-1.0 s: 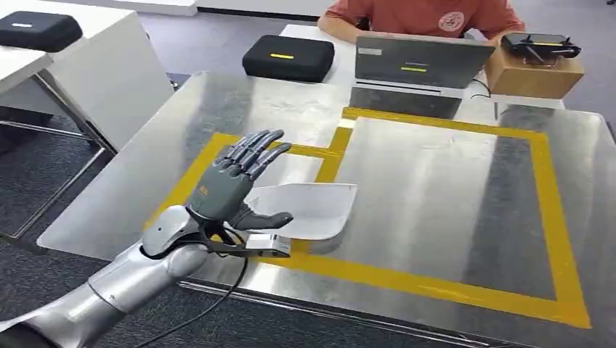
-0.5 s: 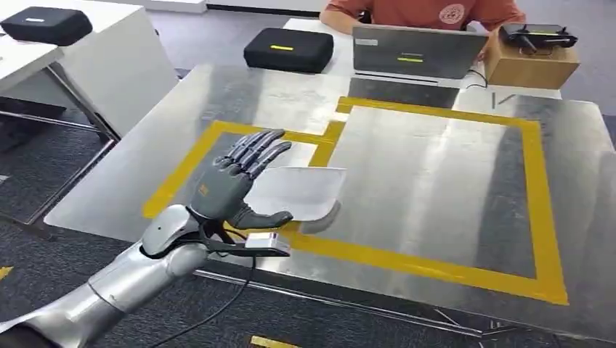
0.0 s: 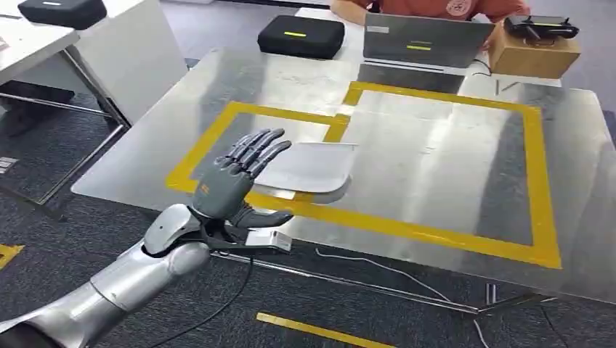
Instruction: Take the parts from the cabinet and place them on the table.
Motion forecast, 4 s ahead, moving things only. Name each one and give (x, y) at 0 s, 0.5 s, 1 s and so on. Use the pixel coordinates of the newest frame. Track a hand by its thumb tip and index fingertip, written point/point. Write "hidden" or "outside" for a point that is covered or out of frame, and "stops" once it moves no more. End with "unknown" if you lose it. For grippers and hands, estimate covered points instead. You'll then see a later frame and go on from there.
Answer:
five-fingered robot hand: (293, 215)/(291, 143) (289, 214)/(286, 146) (278, 220)/(275, 157) (244, 244)/(243, 195) outside outside outside outside outside

